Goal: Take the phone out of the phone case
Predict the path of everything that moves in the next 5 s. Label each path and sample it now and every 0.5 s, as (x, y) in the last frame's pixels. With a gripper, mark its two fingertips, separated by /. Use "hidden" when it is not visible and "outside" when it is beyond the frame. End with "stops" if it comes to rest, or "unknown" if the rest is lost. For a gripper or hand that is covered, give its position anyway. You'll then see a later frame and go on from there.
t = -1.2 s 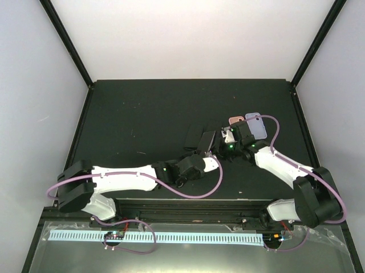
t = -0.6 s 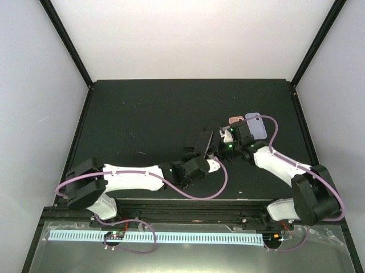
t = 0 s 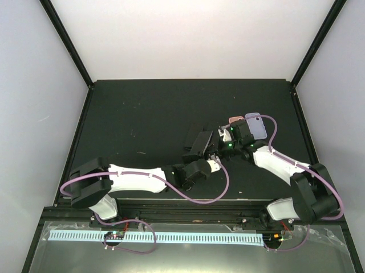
black phone with silver edge: (201, 144) (200, 143) (188, 142) (171, 138) (164, 131) (172, 131) (171, 135) (172, 136) (172, 138) (171, 139) hidden
black phone case: (206, 142) (205, 142) (229, 126) (255, 112) (259, 121) (257, 122) (257, 122) (257, 123) (256, 122) (260, 113) (279, 106)
left gripper: (195, 152)/(201, 155) (193, 150)/(200, 152) (181, 149)/(185, 151) (164, 143)/(168, 146) (160, 135)/(164, 138) (168, 137)/(173, 139) (169, 144)/(172, 147) (170, 145)/(173, 148) (170, 141)/(173, 145) (166, 120)/(172, 127) (154, 125)/(162, 129)
right gripper: (210, 144)/(213, 148) (210, 145)/(213, 149) (231, 133)/(234, 136) (253, 122)/(258, 125) (257, 132)/(262, 134) (255, 134)/(260, 135) (255, 134)/(260, 135) (255, 133)/(260, 135) (255, 131)/(259, 133) (261, 116)/(264, 121) (280, 105)/(283, 108)

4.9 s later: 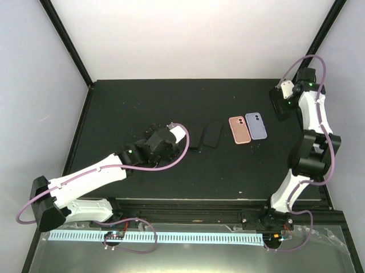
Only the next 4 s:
black phone case: (279, 104) (275, 115) (267, 120) (258, 124) (253, 130) (255, 135) stops
pink phone case: (240, 130) (240, 130) (232, 132) (224, 133) (221, 134) stops
lavender phone case: (256, 126) (256, 126) (249, 128) (241, 130) (238, 131) stops
dark phone: (213, 134) (213, 134) (210, 135) (207, 136) stops
left gripper: (154, 125)/(161, 129) (156, 125)/(163, 129) (156, 126)/(164, 129) (157, 126)/(165, 129) (157, 126)/(165, 129) (156, 127)/(164, 130) (155, 127)/(163, 130) (146, 124)/(160, 128) (120, 117)/(154, 122)
right gripper: (281, 103)/(283, 107) (276, 111)/(279, 115) (269, 117)/(272, 121) (262, 122)/(264, 127) (258, 127)/(259, 132) (260, 134)/(261, 138) (257, 130)/(261, 136) (252, 120)/(254, 133) (251, 117)/(256, 137)

